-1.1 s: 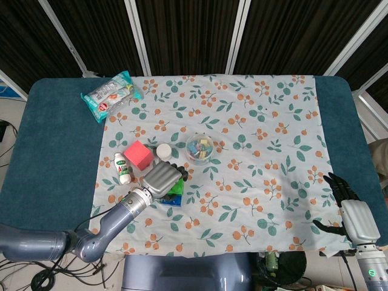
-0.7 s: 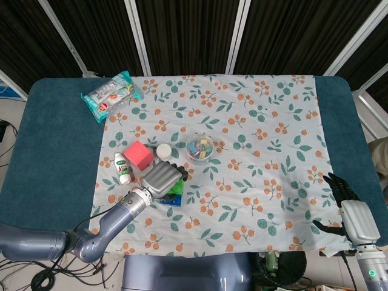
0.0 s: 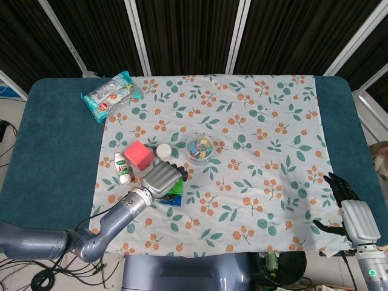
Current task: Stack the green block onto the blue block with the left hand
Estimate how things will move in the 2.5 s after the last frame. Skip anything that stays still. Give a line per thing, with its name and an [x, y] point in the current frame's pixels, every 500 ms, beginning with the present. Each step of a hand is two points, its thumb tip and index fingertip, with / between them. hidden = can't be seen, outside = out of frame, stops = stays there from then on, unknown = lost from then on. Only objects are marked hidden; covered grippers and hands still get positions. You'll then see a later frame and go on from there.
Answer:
left hand: [170, 198]/[185, 180] [169, 197]/[183, 179] [168, 199]/[182, 182] [167, 200]/[181, 183] [161, 194]/[186, 159] [124, 192]/[136, 153]

